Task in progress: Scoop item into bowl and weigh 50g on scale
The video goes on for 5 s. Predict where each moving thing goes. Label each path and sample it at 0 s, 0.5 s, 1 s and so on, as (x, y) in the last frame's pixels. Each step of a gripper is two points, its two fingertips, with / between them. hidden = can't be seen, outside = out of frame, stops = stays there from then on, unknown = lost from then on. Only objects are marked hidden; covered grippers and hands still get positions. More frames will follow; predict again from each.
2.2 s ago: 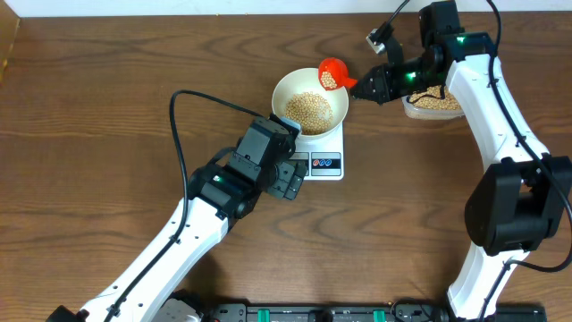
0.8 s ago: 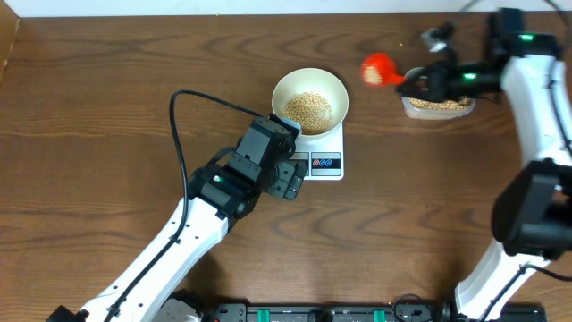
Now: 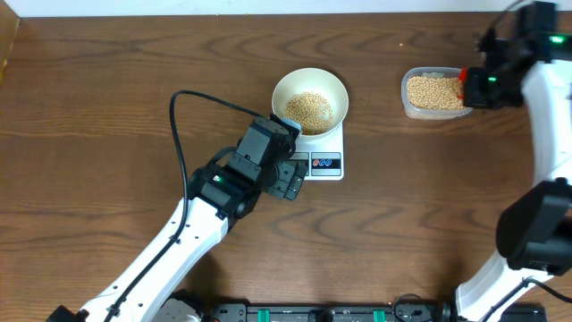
red plastic scoop: (465, 84) hidden (437, 66) (459, 70) (465, 85) (459, 99) (459, 104) (457, 104) (448, 105) stops
robot's right gripper: (468, 100)/(468, 100) (465, 93)/(465, 93) (445, 86)/(445, 86) (457, 81)/(457, 81) (456, 100)/(458, 102) (448, 114)/(456, 126) (451, 106)/(462, 126) (447, 95)/(462, 117) (437, 101)/(456, 128) (450, 116)/(468, 146) (447, 138)/(481, 151)

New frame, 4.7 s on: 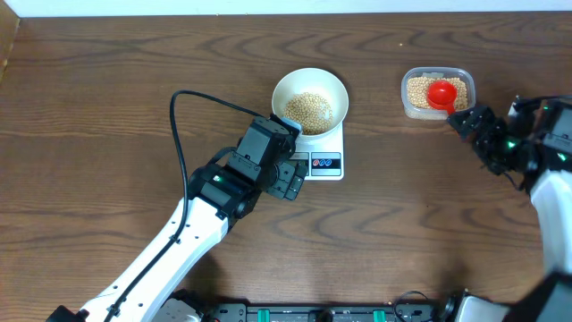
robot's left gripper: (262, 151)/(299, 171) (262, 151)/(299, 171) (262, 151)/(299, 171) (262, 151)/(299, 171) (262, 151)/(299, 171) (262, 151)/(299, 171) (262, 151)/(299, 171) (262, 151)/(299, 171) (262, 150)/(299, 170) (207, 126)/(253, 134) (167, 141)/(212, 140)
robot's right gripper: (451, 116)/(473, 143) (445, 153)/(481, 163) (444, 150)/(485, 149) (428, 161)/(475, 149) (417, 180)/(468, 163) (408, 189)/(457, 173) stops

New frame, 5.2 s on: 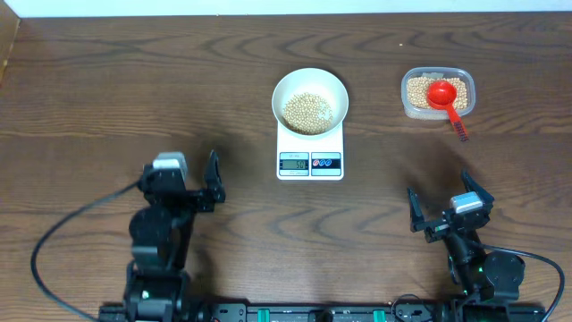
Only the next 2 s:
robot's left gripper: (169, 154)/(214, 154) (173, 174)/(217, 178) (172, 178)/(217, 183) stops

